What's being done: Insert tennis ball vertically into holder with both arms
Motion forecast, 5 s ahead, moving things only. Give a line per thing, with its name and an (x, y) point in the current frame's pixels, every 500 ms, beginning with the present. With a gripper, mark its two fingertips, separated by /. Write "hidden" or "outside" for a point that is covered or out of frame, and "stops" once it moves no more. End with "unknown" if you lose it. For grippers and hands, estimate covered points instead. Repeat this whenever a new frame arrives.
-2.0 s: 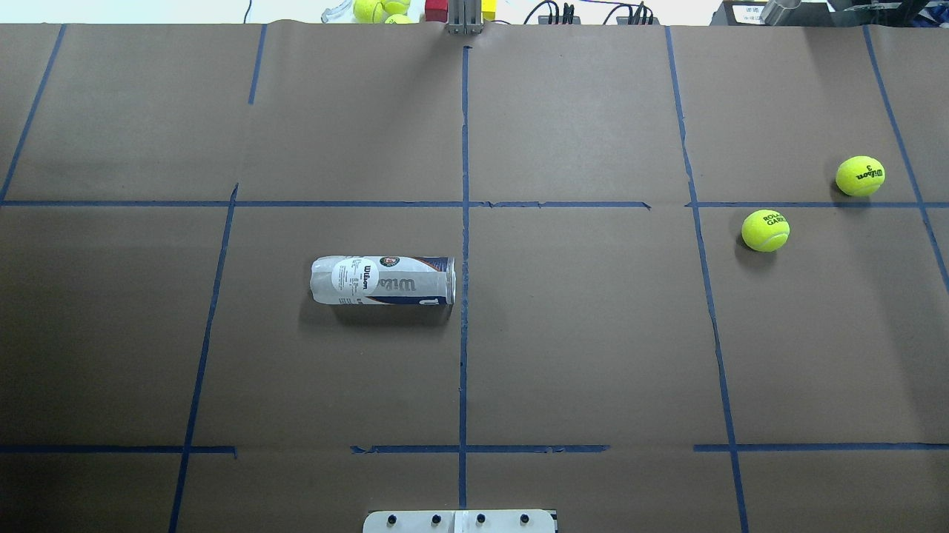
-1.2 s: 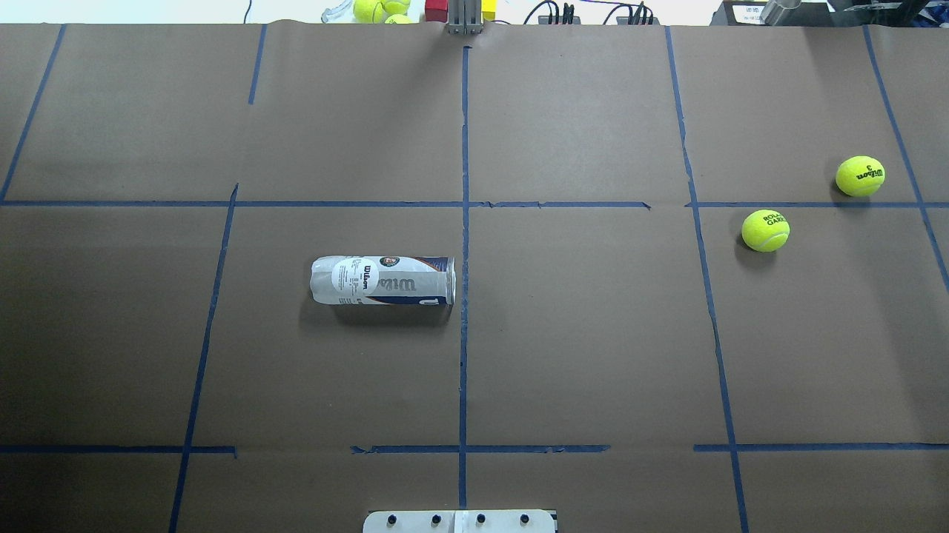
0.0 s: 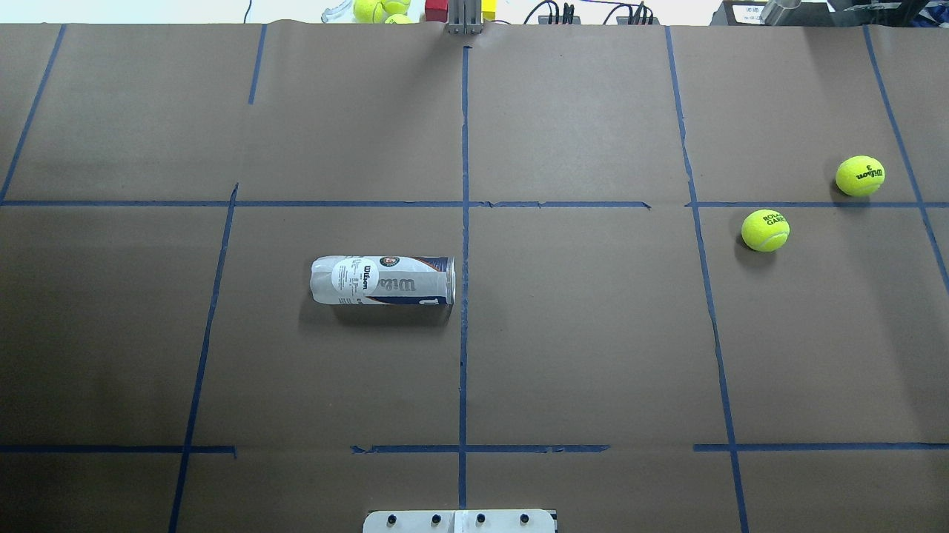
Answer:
robot's left gripper: outside (178, 133)/(209, 173) (341, 185)/(361, 235) (408, 196)/(417, 252) (423, 217)/(428, 274) (426, 238)/(430, 293) (426, 248)/(431, 302) (436, 249)/(440, 302) (443, 247)/(448, 298) (443, 255)/(447, 306) (442, 260)/(446, 311)

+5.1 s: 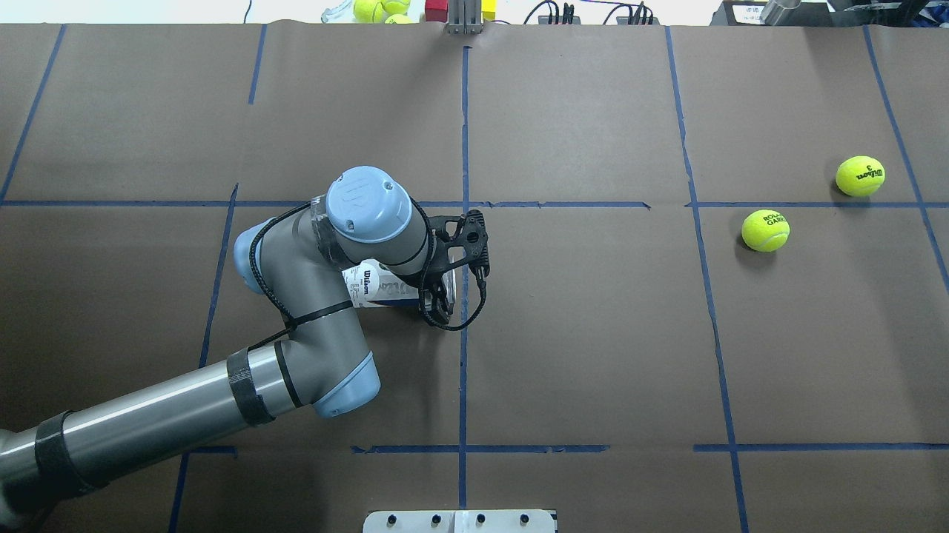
clear Wilson tennis ball can: (383, 283) (383, 282) (383, 280) (383, 280) (382, 280) (384, 279) (395, 275) (417, 267) (440, 260) (475, 227) (477, 223)
robot's left gripper: (442, 260)/(446, 311) (442, 260)/(446, 308) (442, 258)/(446, 304) (442, 259)/(446, 301) (439, 260)/(442, 298) (440, 259)/(444, 297) (450, 253)/(455, 290) (476, 233)/(485, 272) (511, 195)/(529, 235) (525, 161)/(548, 202) (509, 163)/(530, 204)

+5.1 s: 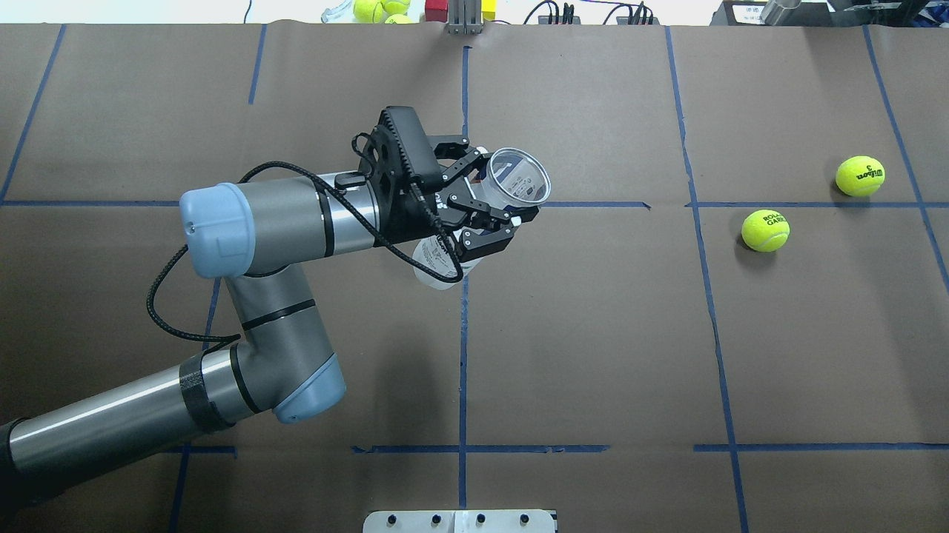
clear Wilson tennis ball can: (477, 222) (451, 228) (455, 244) (456, 249) (462, 247) (470, 245) (471, 246) (475, 245) (475, 242) stops
robot's left gripper: (504, 161)/(527, 202) (477, 169)/(499, 206) (470, 193)/(493, 227) (470, 194)/(495, 228) (467, 193)/(494, 228) (480, 188)/(508, 223) (481, 190)/(508, 225) (483, 193)/(508, 227) (474, 193)/(502, 230) (467, 194)/(494, 231) (469, 183)/(497, 220)

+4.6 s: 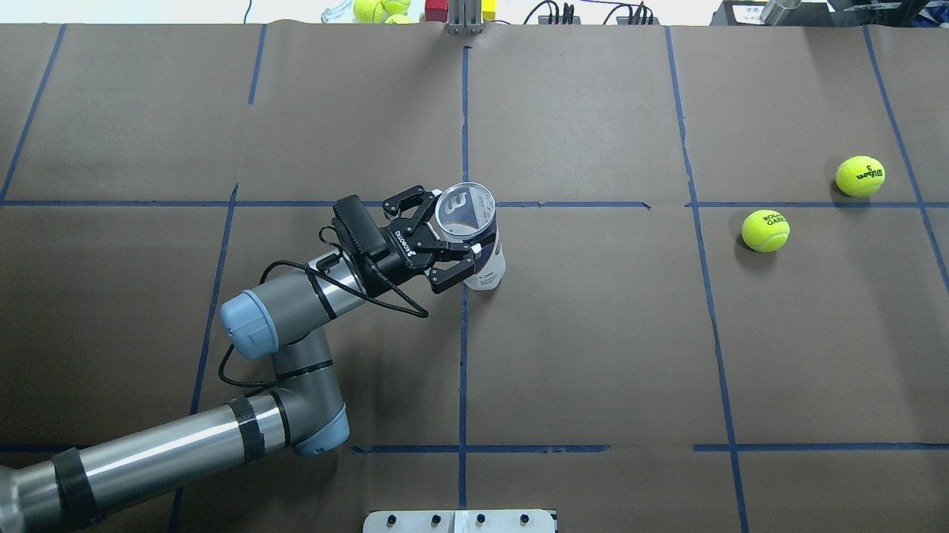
robot's left gripper: (467, 193)/(494, 230) (470, 182)/(498, 219) (472, 183)/(499, 223) (468, 195)/(494, 236) (469, 206)/(495, 247) (468, 207)/(495, 249) stops
robot's right gripper: outside outside outside outside outside outside outside outside outside (827, 203)/(885, 189) (776, 222)/(828, 208)

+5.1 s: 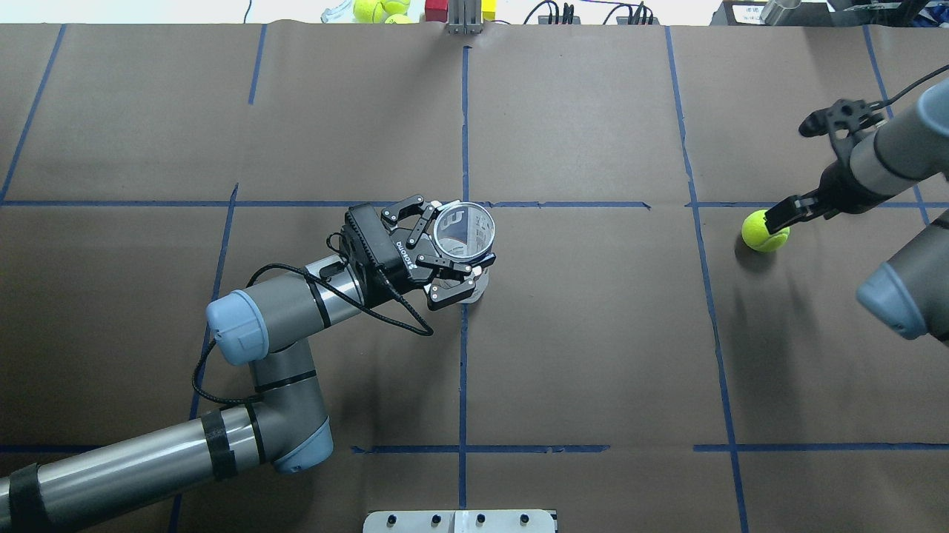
yellow tennis ball: (765, 231) (765, 231) (765, 231) (760, 225) (739, 204) (707, 188) (617, 189) (530, 188) (493, 185) (473, 194) (465, 226)
robot's right gripper: (770, 227)/(821, 213) (751, 237)/(800, 221) (739, 232)/(787, 217) (736, 240)/(780, 226) (721, 216)/(756, 206) (674, 188)/(717, 183) (568, 189)/(617, 194) (506, 189)/(559, 198) (458, 180)/(511, 189) (441, 194)/(493, 202) (437, 200)/(489, 208)

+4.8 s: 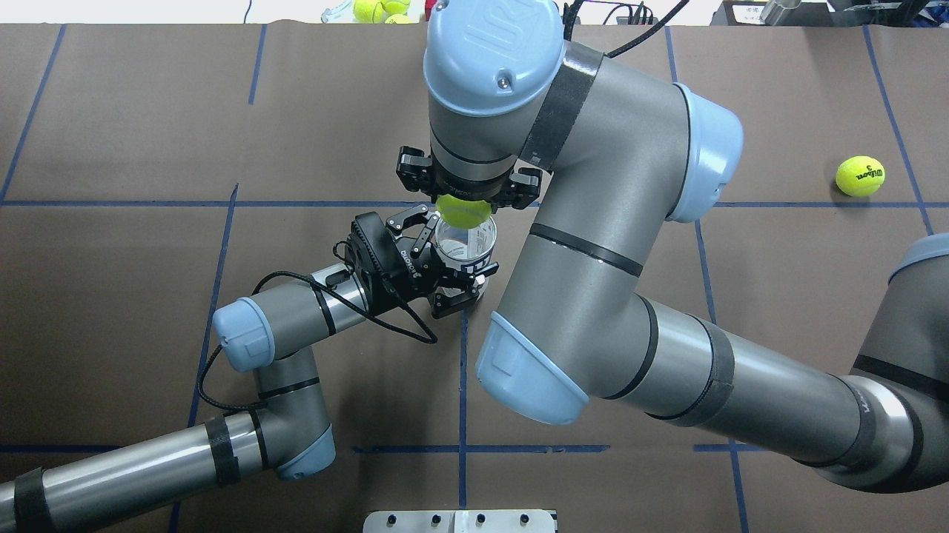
yellow tennis ball: (464, 201) (465, 253) (466, 277) stops
robot's right gripper: (438, 198)/(489, 206) (430, 202)/(496, 212) (425, 207)/(497, 217) (434, 199)/(507, 207) (514, 158)/(587, 156) (639, 137)/(707, 120) (771, 119)/(834, 94) (833, 118)/(881, 92) (858, 146)/(898, 119) (847, 174)/(885, 148) (849, 193)/(886, 167)

